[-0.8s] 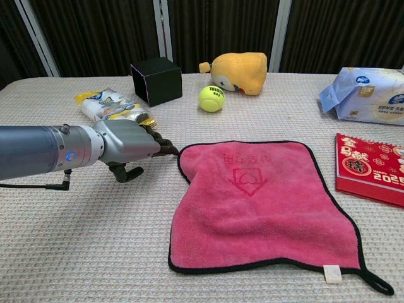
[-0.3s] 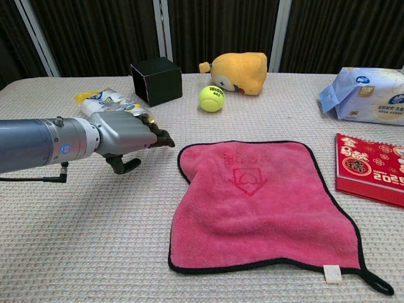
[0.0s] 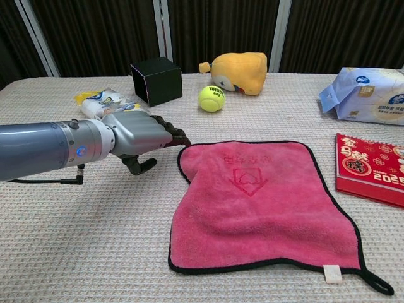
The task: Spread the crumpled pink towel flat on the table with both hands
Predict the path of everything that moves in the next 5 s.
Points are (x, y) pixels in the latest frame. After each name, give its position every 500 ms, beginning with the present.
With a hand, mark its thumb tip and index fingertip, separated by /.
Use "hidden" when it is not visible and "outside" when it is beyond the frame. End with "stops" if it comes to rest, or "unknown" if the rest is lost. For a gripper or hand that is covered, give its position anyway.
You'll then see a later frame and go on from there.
pink towel with black trim: (259, 206) (258, 206) (256, 205) (250, 204) (240, 200) stops
left robot hand: (156, 162)/(190, 145) (152, 166)/(186, 149) (146, 169)/(181, 151) (136, 164)/(171, 144) (117, 165)/(156, 128) (60, 172)/(109, 116) (18, 165)/(56, 88) outside (66, 213)/(129, 186) (105, 238)/(164, 215) (133, 272)/(188, 251)

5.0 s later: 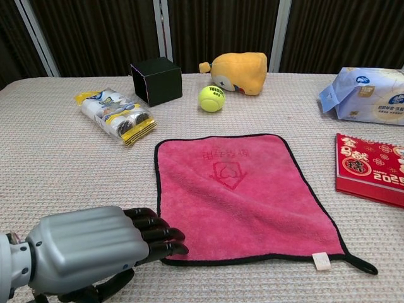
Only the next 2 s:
pink towel with black trim: (238, 201) (237, 202) (233, 205) stops
left robot hand: (133, 272)/(188, 251) (118, 291)/(177, 268) (104, 302)/(165, 280) (79, 302)/(152, 261) (50, 299)/(127, 205)

